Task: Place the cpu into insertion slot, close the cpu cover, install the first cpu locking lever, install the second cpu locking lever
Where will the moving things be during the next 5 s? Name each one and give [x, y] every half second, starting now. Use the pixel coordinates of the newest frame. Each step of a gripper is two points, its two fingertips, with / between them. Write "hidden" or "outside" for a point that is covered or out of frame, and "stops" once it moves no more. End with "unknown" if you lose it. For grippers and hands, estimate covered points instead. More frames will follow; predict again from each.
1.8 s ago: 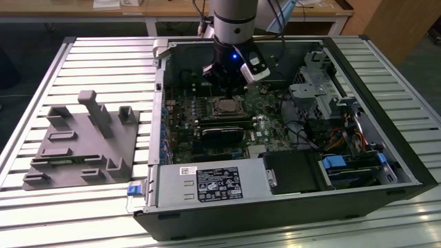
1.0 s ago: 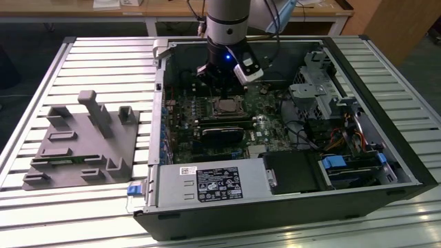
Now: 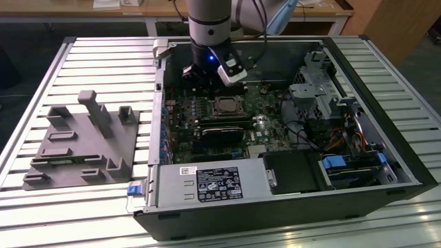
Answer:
first metal CPU locking lever: [210, 90] [210, 90] [210, 90] [210, 90] [210, 90] [212, 90] [216, 90] [222, 92] stops
gripper: [212, 101]/[212, 101] [209, 100]/[208, 100] [207, 96]/[207, 96] [206, 92]/[206, 92] [205, 88]/[205, 88] [206, 87]/[206, 87] [213, 87]/[213, 87] [221, 87]/[221, 87] [224, 86]/[224, 86] [225, 87]/[225, 87] [227, 89]/[227, 89]

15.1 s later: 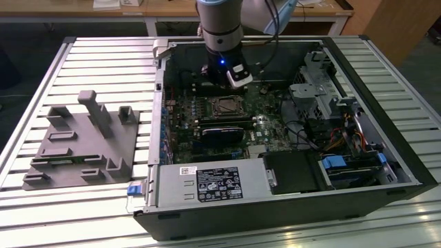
gripper: [229, 95]/[228, 95] [229, 98]/[229, 98] [229, 101]/[229, 101] [230, 105]/[230, 105] [230, 107]/[230, 107] [230, 107]/[230, 107] [230, 107]/[230, 107] [230, 107]/[230, 107] [230, 105]/[230, 105] [231, 101]/[231, 101] [231, 97]/[231, 97]

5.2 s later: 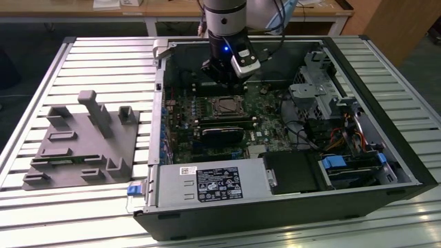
gripper: [231, 97]/[231, 97] [231, 97]/[231, 97] [232, 98]/[231, 98] [232, 100]/[232, 100] [232, 104]/[232, 104] [231, 108]/[231, 108] [231, 111]/[231, 111] [231, 111]/[231, 111] [231, 112]/[230, 112] [228, 113]/[228, 113] [224, 115]/[224, 115]

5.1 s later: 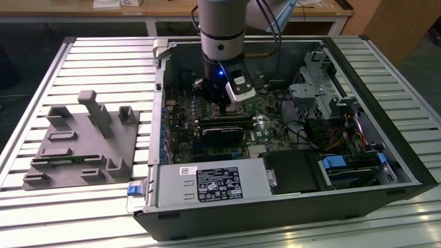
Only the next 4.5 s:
gripper: [224, 115]/[223, 115] [222, 117]/[222, 117] [220, 117]/[220, 117] [219, 117]/[219, 117] [219, 120]/[219, 120] [218, 120]/[218, 120] [217, 120]/[217, 120] [216, 119]/[216, 119] stops

